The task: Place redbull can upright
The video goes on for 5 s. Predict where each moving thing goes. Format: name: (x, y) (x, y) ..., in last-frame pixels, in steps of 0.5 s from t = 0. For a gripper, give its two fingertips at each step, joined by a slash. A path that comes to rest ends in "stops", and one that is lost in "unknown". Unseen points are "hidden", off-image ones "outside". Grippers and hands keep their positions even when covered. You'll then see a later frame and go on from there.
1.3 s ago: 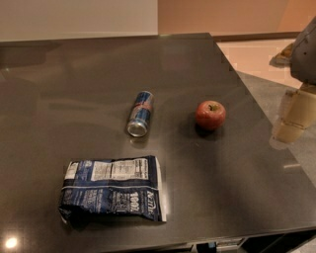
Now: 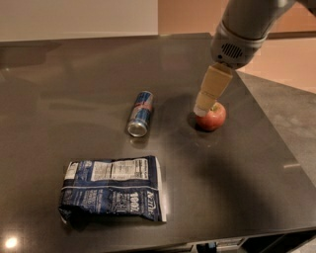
blue and silver Red Bull can: (141, 114) (141, 114) (141, 114) (141, 114) (141, 114) (141, 114) (141, 114) (141, 114) (142, 114) (145, 113) (147, 113)
robot gripper with beige fingers: (199, 113)/(225, 59) (169, 108)/(211, 65) (147, 104)/(201, 72) (135, 103)/(196, 76) (128, 102)/(190, 79) (119, 101)/(183, 85) (114, 101)/(180, 91) (114, 103)/(179, 96) (120, 105)/(174, 100) (128, 107)/(166, 103) (136, 109)/(157, 106)

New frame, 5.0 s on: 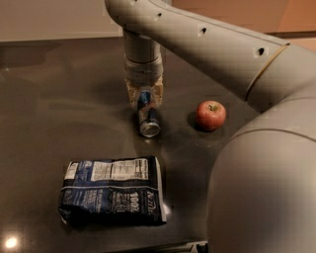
blue and silver Red Bull can: (147, 113) (144, 102) (139, 89) (135, 80) (132, 73) (130, 69) (130, 71) (129, 79) (126, 85) (123, 89) (120, 93)
robot gripper with beige fingers: (136, 109)/(157, 106) (131, 98)/(152, 94) (123, 86)/(142, 81) (117, 75)/(134, 68) (114, 67)/(128, 58) (114, 63)/(124, 53) (116, 65)/(122, 54) (117, 73)/(122, 61) (116, 79)/(120, 67) (113, 84)/(118, 72) (110, 88)/(115, 75)

